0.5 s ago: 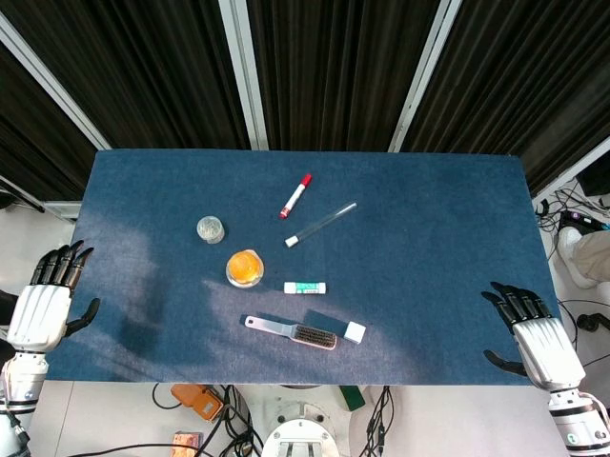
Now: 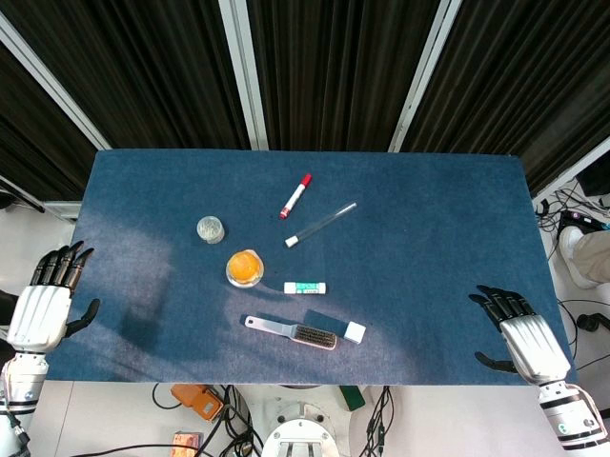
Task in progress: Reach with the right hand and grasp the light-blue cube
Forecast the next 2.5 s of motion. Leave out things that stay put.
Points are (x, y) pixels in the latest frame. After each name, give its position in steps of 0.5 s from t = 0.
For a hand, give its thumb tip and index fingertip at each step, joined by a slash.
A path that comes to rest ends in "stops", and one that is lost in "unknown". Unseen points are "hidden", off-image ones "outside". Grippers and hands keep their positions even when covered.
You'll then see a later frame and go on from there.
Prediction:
right robot hand: (476, 353)/(470, 296) (433, 350)/(420, 302) (394, 346)/(377, 306) (370, 343)/(354, 307) (356, 340)/(342, 310) (350, 339)/(343, 316)

